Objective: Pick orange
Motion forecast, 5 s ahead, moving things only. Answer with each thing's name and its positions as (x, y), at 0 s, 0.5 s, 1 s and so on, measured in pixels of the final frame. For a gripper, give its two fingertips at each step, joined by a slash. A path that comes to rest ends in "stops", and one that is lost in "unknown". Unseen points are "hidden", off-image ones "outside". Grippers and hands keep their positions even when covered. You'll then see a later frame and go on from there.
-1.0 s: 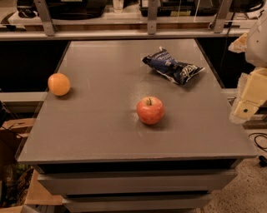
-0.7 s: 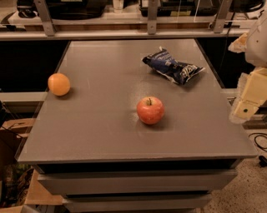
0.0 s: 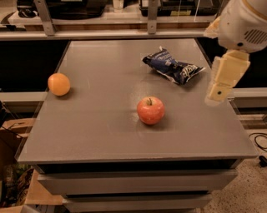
robot gripper with cream fingers: (212, 103)/(206, 34) (172, 88)/(166, 25) (151, 82)/(149, 22) (137, 79)/(136, 21) (110, 78)/(108, 23) (87, 82)/(83, 28) (71, 89)/(65, 37) (63, 94)/(58, 43) (61, 98)/(55, 50) (66, 101)/(51, 56) (72, 102)/(48, 62)

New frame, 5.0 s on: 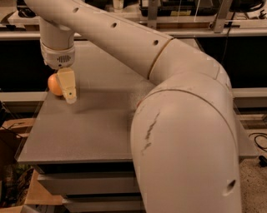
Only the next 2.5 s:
orange: (59, 84) (60, 85) (62, 86) (63, 83) (63, 78) (61, 71)
robot gripper with cream fingers: (72, 102)/(48, 62) (72, 97)/(52, 70) (71, 92)/(57, 77) (73, 89)/(58, 74) (74, 84)/(58, 69) (72, 78)/(55, 63)

